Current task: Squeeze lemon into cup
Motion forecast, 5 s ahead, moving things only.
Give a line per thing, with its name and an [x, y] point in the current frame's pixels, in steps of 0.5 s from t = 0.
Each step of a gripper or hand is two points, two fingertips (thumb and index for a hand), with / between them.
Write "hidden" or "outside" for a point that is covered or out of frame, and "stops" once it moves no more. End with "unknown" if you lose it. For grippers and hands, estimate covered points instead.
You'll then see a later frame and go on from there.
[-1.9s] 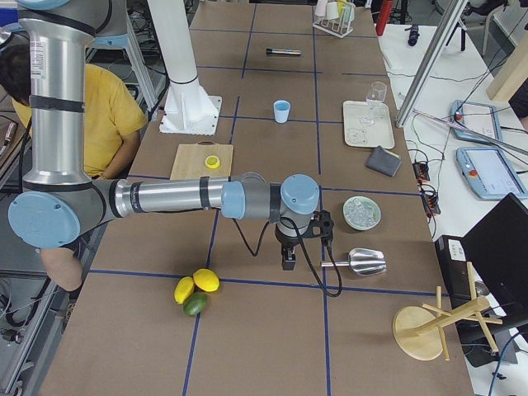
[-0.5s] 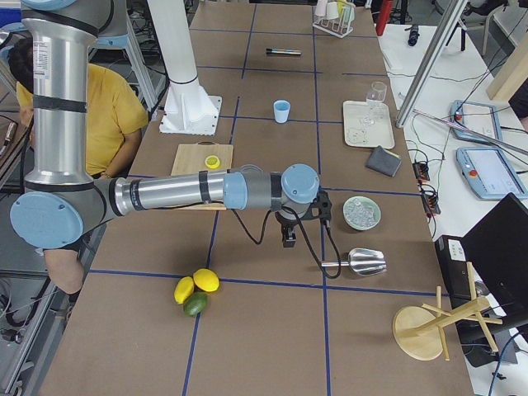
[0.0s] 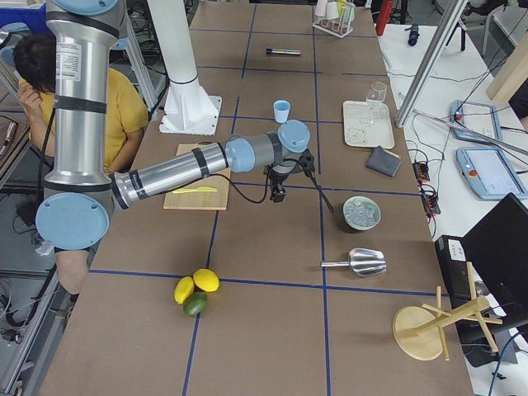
hand on the left: [35, 87]/[25, 80] [33, 88]/[24, 81] [32, 88]/[23, 82] [33, 90]/[25, 84] [39, 95]/[35, 90] [46, 100]/[46, 95] [58, 127]/[58, 126] [72, 162]/[71, 165] [86, 196]/[84, 203] [89, 205]/[87, 213] [89, 204]/[88, 212]
robot's right gripper: [267, 176]/[273, 199] [248, 149]/[254, 168] [230, 138]/[233, 155] [224, 137]/[223, 154] [218, 149]/[215, 165] [214, 151]/[210, 166] [213, 151]/[209, 166] [214, 154]/[210, 168] [214, 156]/[210, 168] [214, 157]/[212, 167] [216, 156]/[213, 164]

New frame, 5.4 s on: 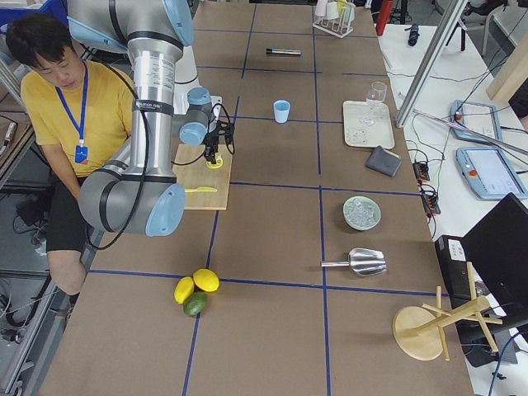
lemon slice: [217, 158] [217, 157] [222, 149] [231, 138] [241, 125] [261, 109] [277, 96] [282, 99] [285, 101] hidden hidden
robot's left gripper: outside outside outside outside outside outside outside outside outside outside [299, 1]/[295, 6]
robot's right gripper: [216, 156]/[214, 163] [216, 154]/[214, 163] [217, 153]/[215, 162] [223, 143]/[220, 153] [239, 121]/[236, 131] [266, 99]/[262, 108] [281, 90]/[276, 100] [285, 95]/[281, 105] [285, 98]/[280, 108] [285, 94]/[279, 107] [287, 106]/[281, 122]

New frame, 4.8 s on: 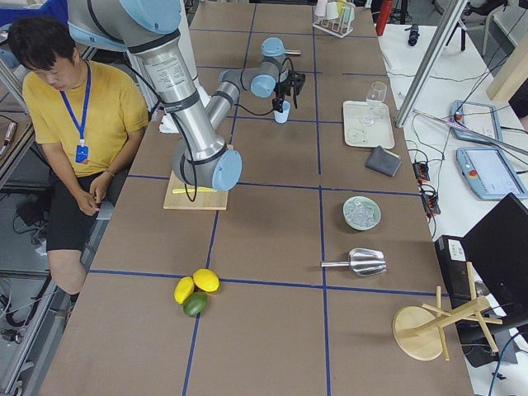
metal muddler with black tip: [284, 52] [284, 52] [284, 52] [284, 52] [284, 52] [285, 51] [291, 50] [299, 51] [299, 58] [302, 64] [302, 72]
hand on the left: [97, 205]/[95, 212] [94, 210]/[89, 217] [90, 214]/[84, 221] [86, 218]/[78, 226] [84, 218]/[75, 227] stops
robot's left gripper: outside [297, 17]/[294, 23] [292, 32]/[290, 39] [290, 43]/[289, 50] [289, 47]/[288, 54] [289, 51]/[288, 53] [294, 49]/[293, 52] [305, 50]/[303, 52] [307, 57]/[303, 59] [308, 64]/[305, 67] [305, 66]/[303, 68]
robot's right gripper: [287, 98]/[281, 113] [288, 122]/[284, 139] [288, 133]/[285, 150] [287, 134]/[284, 152] [287, 134]/[284, 151] [286, 133]/[283, 151] [286, 132]/[283, 150] [289, 136]/[285, 154] [291, 140]/[287, 159] stops

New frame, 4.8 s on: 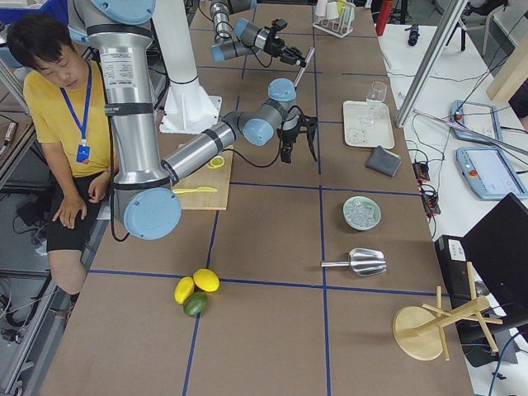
metal muddler with black tip: [304, 68] [298, 77] [295, 84] [292, 91] [288, 97] [289, 93] [292, 80] [300, 69] [308, 72] [307, 65] [302, 58]
robot's left gripper: [307, 63]/[305, 66] [301, 72]/[299, 75] [297, 80]/[295, 83] [296, 87]/[294, 90] [294, 90]/[291, 93] [293, 88]/[291, 91] [295, 67]/[293, 70] [307, 62]/[304, 65] [316, 70]/[313, 72] [314, 63]/[312, 66] [308, 55]/[307, 58]

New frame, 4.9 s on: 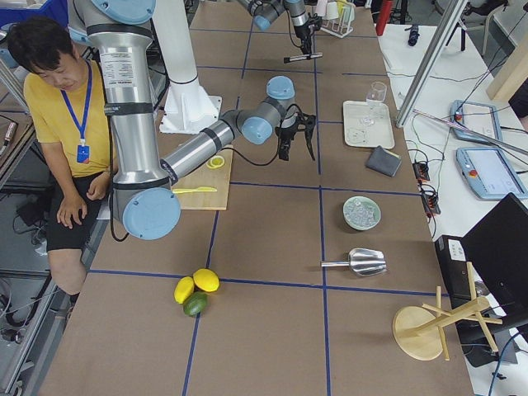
metal muddler with black tip: [303, 58] [296, 56] [289, 54] [287, 54] stops
robot's left gripper: [309, 56]/[308, 59] [298, 54]/[297, 57] [293, 52]/[293, 56] [291, 53]/[291, 56] [291, 53]/[290, 57] [290, 53]/[290, 58] [297, 43]/[296, 54] [311, 15]/[309, 23] outside outside outside
robot's right gripper: [291, 140]/[286, 159] [290, 141]/[285, 160] [290, 141]/[285, 160] [290, 140]/[285, 159] [290, 139]/[285, 158] [290, 139]/[285, 158] [290, 140]/[285, 159] [297, 162]/[295, 182] [291, 206]/[294, 231] [274, 236]/[278, 263] [271, 237]/[276, 264]

